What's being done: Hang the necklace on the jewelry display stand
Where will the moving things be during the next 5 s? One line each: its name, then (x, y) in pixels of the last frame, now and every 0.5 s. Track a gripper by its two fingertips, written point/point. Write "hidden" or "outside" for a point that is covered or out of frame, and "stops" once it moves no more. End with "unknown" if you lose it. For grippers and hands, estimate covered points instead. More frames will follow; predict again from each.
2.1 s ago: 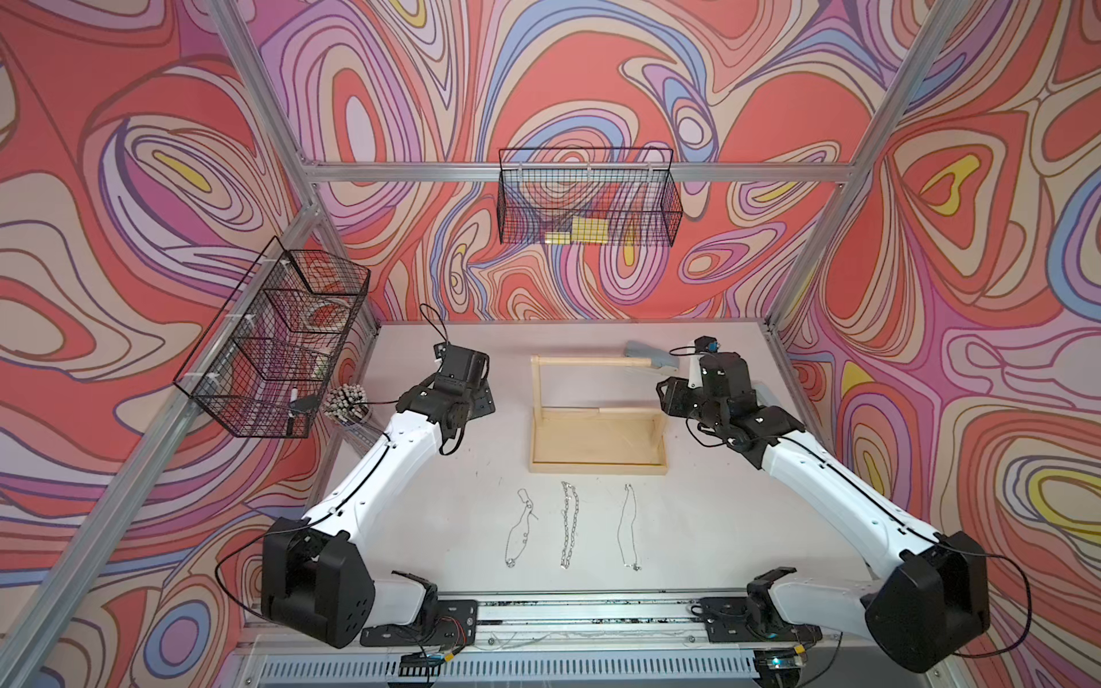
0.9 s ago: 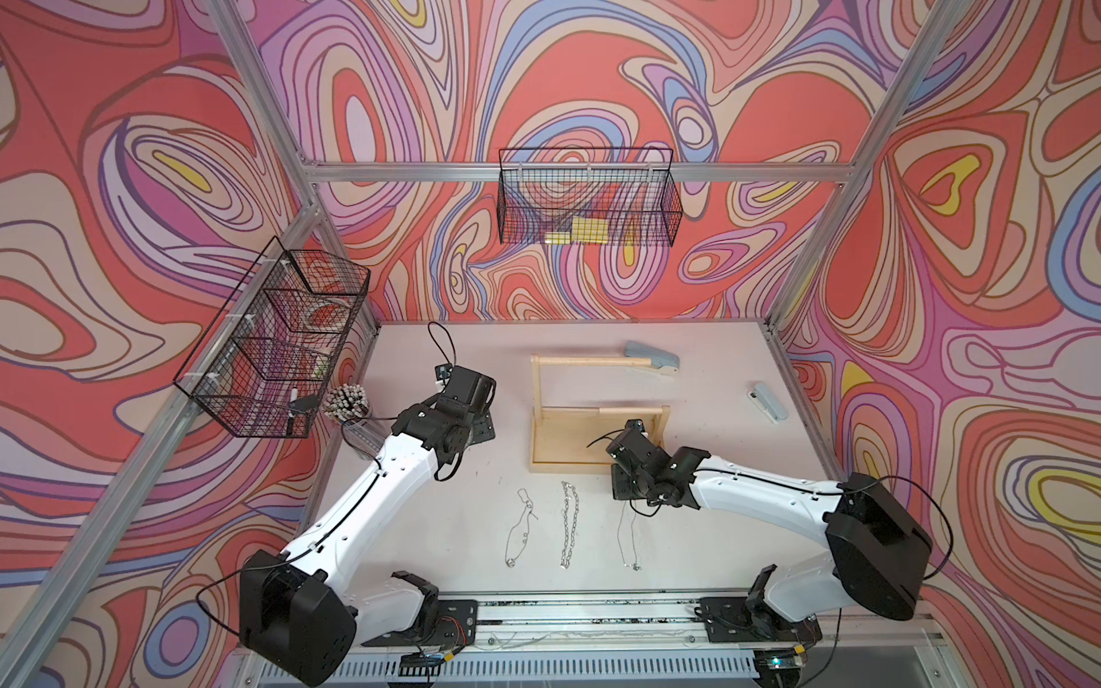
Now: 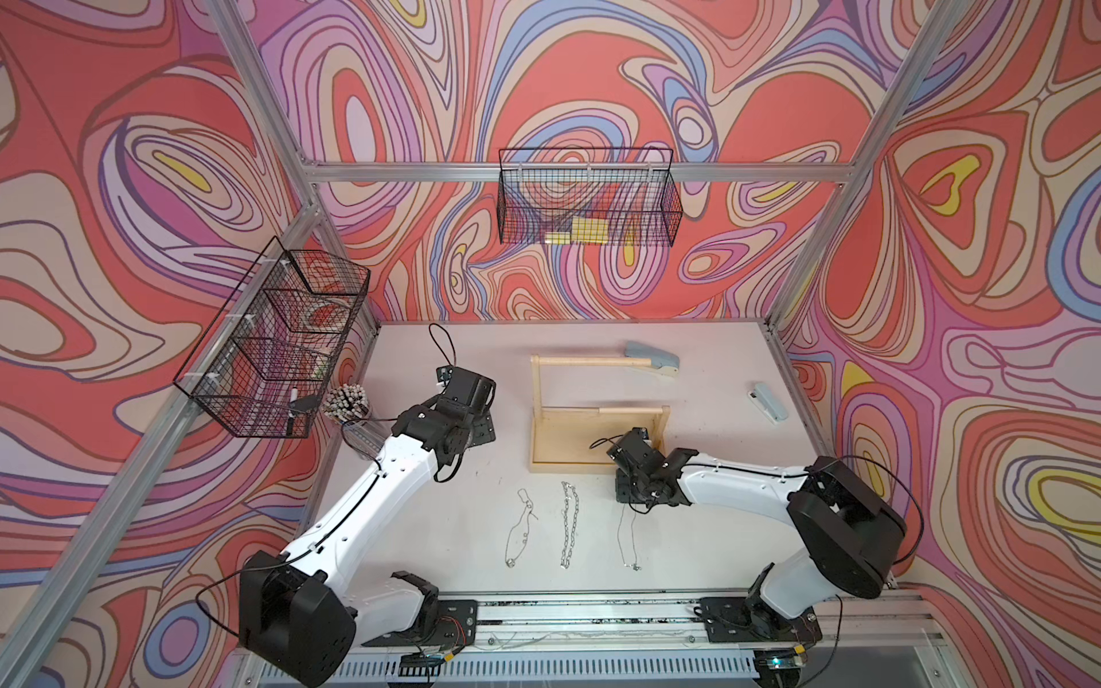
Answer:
thin pendant necklace: (628, 526) (628, 526) (628, 526) (628, 526) (626, 517) (616, 473) (605, 439) (597, 427) stops
robot's left gripper: (446, 432)/(481, 423) (447, 432)/(482, 423) (447, 433)/(482, 424) (447, 433)/(481, 425) (452, 432)/(482, 424) (466, 426)/(494, 420) (494, 418)/(518, 415) (538, 411)/(559, 414) (562, 413)/(582, 420) (572, 405)/(592, 413) (574, 402)/(595, 410)
robot's right gripper: (622, 489)/(638, 489) (622, 488)/(633, 488) (625, 488)/(626, 488) (629, 500)/(629, 500) (627, 483)/(628, 482) (618, 446)/(619, 446) (609, 411)/(610, 411) (598, 395)/(599, 395) stops

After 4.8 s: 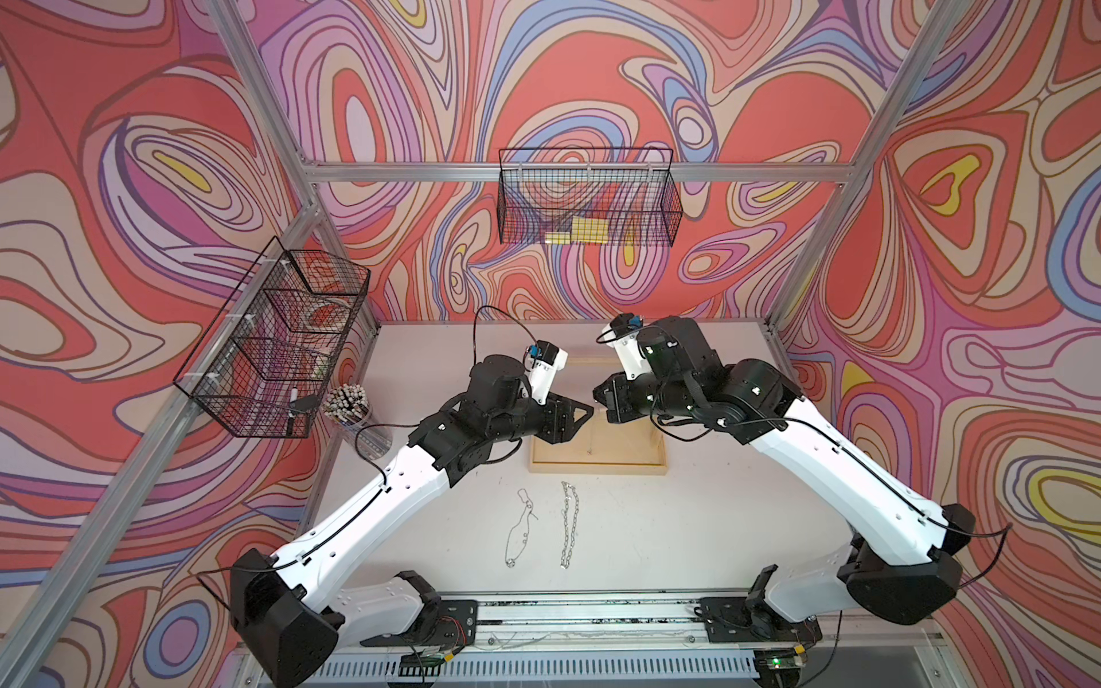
thin pendant necklace: (594, 427) (595, 427) (595, 427) (595, 427) (597, 425) (600, 416) (614, 397) (628, 378) (640, 372) (652, 368) (635, 366)
robot's left gripper: (572, 404)/(593, 412) (576, 401)/(597, 409) (579, 403)/(601, 412) (583, 400)/(604, 409) (598, 396)/(603, 399) (603, 396)/(603, 396) (615, 375)/(616, 375) (632, 358)/(632, 358) (646, 349)/(647, 349) (655, 347)/(655, 347) (641, 353)/(642, 353)
robot's right gripper: (595, 394)/(595, 394) (595, 394)/(596, 394) (595, 393)/(596, 393) (594, 393)/(595, 392) (594, 394)/(595, 393) (603, 385)/(604, 385) (620, 372)/(621, 372) (630, 357)/(631, 357) (653, 338)/(654, 338) (661, 333)/(662, 333) (648, 326)/(649, 326)

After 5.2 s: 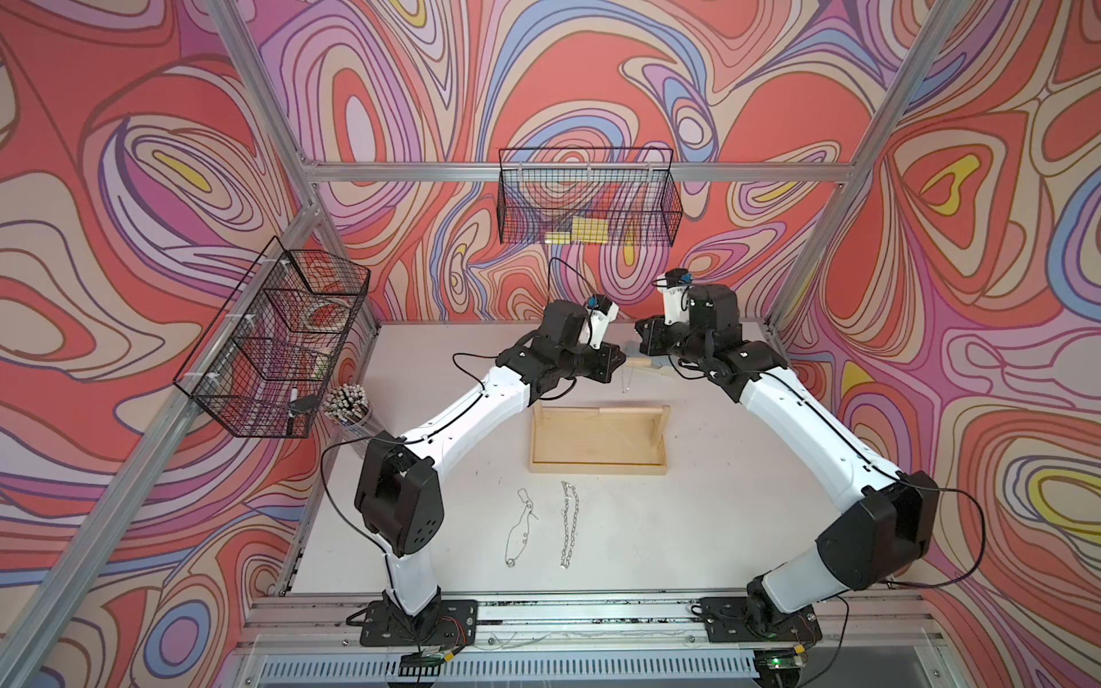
thin pendant necklace: (628, 365) (590, 372) (564, 376) (555, 381) (555, 381) (556, 379) (557, 374) (560, 372) (555, 379) (559, 375) (553, 383)
robot's left gripper: (625, 358)/(625, 358) (590, 356)/(591, 356) (563, 374)/(564, 374) (554, 391)/(554, 391) (548, 399)/(549, 399) (543, 399)/(552, 400) (523, 389)/(549, 391) (501, 415)/(538, 414) (486, 426)/(527, 422) (481, 423)/(523, 419) (475, 426)/(516, 421)
robot's right gripper: (635, 325)/(636, 325) (584, 334)/(585, 334) (557, 346)/(557, 346) (550, 352)/(550, 352) (558, 345)/(559, 345) (563, 348)/(564, 348) (573, 356)/(589, 350) (586, 463)/(606, 455) (576, 495)/(597, 489) (569, 497)/(586, 492) (572, 501)/(585, 497)

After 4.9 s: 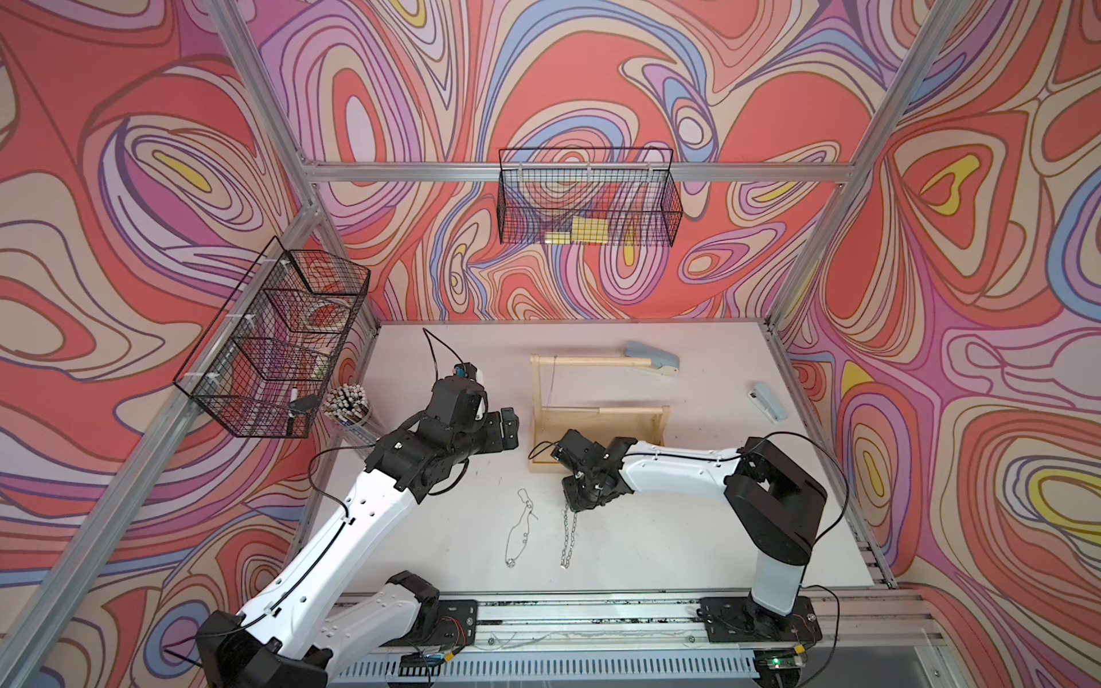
thick silver chain necklace: (569, 523) (569, 523) (569, 523) (569, 504) (566, 454) (559, 430) (559, 426) (563, 423) (564, 422) (567, 418) (575, 408)
robot's left gripper: (476, 425)/(517, 421) (474, 428)/(516, 424) (468, 428)/(510, 422) (466, 436)/(505, 430) (499, 429)/(531, 428) (529, 415)/(559, 421) (535, 406)/(565, 410) (541, 397)/(571, 402) (539, 394)/(569, 400) (545, 387)/(575, 392) (558, 386)/(588, 392)
robot's right gripper: (572, 501)/(586, 497) (572, 501)/(577, 499) (582, 498)/(582, 498) (572, 460)/(573, 460) (570, 421)/(570, 420) (565, 390)/(566, 390) (563, 391)/(564, 391) (569, 389)/(570, 388) (570, 387)/(571, 386) (572, 386)/(573, 385) (577, 374)/(578, 374)

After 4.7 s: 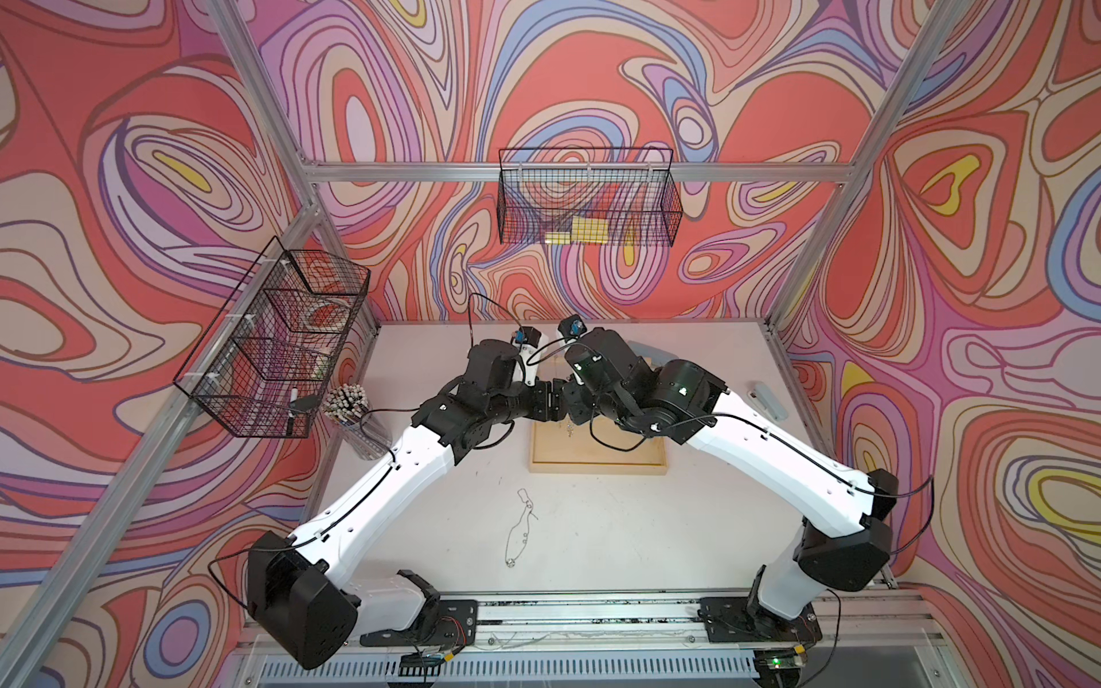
thick silver chain necklace: (569, 416) (578, 403) (588, 392) (601, 382) (607, 376) (623, 374) (643, 373) (652, 372) (652, 370) (640, 373) (625, 376)
robot's left gripper: (549, 387)/(579, 392) (564, 380)/(591, 386) (587, 371)/(601, 375) (607, 359)/(608, 360) (619, 346)/(620, 346) (641, 344)/(642, 345) (661, 343)/(661, 343) (670, 340)/(671, 340) (668, 342)/(669, 343) (656, 355)/(657, 355) (645, 348)/(645, 348)
robot's right gripper: (572, 382)/(573, 381) (579, 368)/(580, 368) (588, 359)/(589, 359) (607, 353)/(608, 353) (618, 338)/(619, 338) (644, 334)/(645, 334) (668, 334)/(669, 334) (692, 328)/(693, 328) (689, 335)/(690, 335) stops

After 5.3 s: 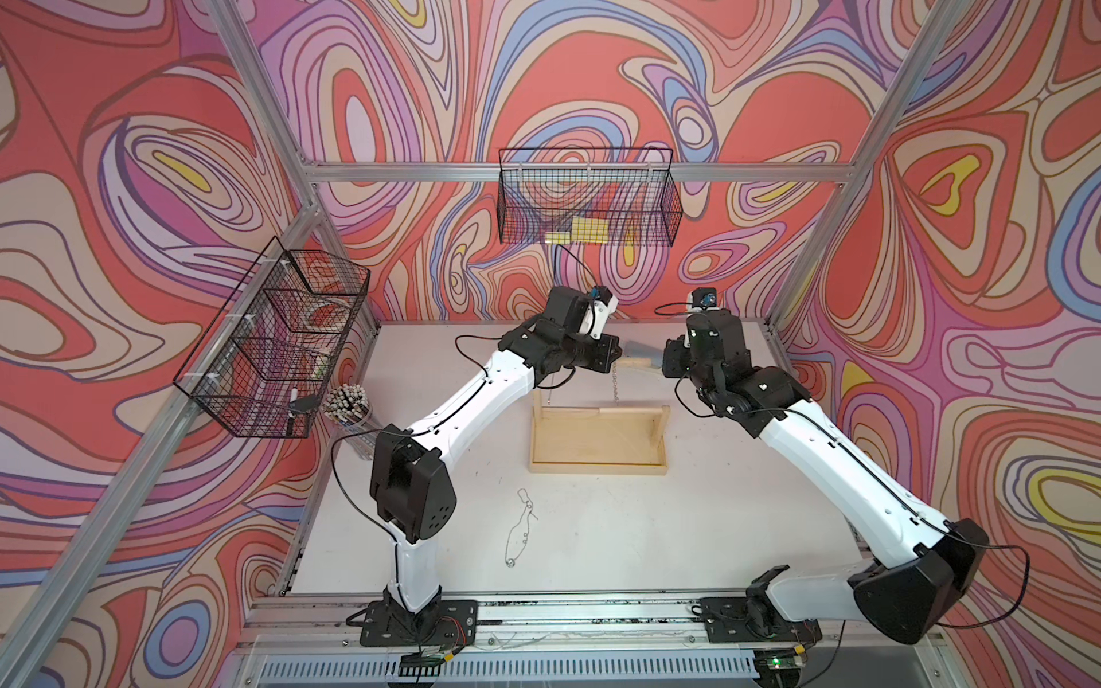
thick silver chain necklace: (614, 378) (599, 382) (586, 397) (573, 411) (563, 427) stops
robot's left gripper: (621, 353)/(622, 353) (606, 353)/(606, 354) (594, 354)/(595, 354) (592, 354)/(593, 354) (587, 353)/(596, 355) (585, 349)/(595, 351) (565, 339)/(597, 346) (517, 377)/(551, 381) (478, 416)/(507, 411) (461, 421)/(490, 413) (459, 421)/(488, 412)
robot's right gripper: (679, 340)/(680, 340) (672, 343)/(673, 343) (668, 345)/(669, 345) (667, 346)/(668, 346) (665, 346)/(666, 346) (662, 346)/(663, 346) (650, 362)/(666, 361) (609, 401)/(628, 397) (575, 451)/(598, 443) (570, 439)/(593, 433) (566, 428)/(588, 423)

